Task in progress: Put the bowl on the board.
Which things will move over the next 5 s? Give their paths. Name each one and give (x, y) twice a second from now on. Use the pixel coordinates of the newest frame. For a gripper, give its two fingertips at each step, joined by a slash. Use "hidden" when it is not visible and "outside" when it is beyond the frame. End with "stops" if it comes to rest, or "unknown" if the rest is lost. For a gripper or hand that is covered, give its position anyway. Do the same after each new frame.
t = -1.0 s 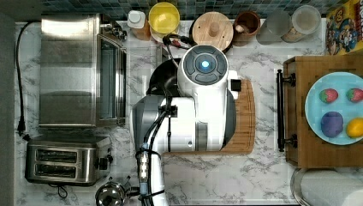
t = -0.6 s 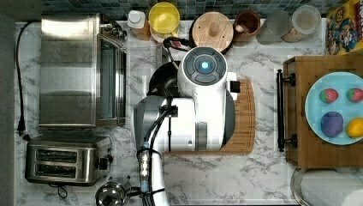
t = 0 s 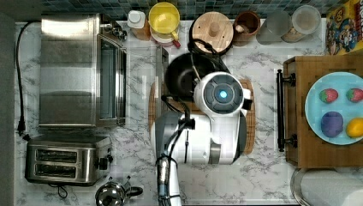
black bowl: (189, 77) (209, 102) (226, 113) stops
robot gripper: (207, 86)/(211, 88) (226, 108)/(230, 110) (243, 118)/(247, 120) (243, 117)/(247, 119) (242, 116)/(246, 118) (242, 116)/(246, 118) (239, 116)/(252, 120) (236, 115)/(255, 121) stops

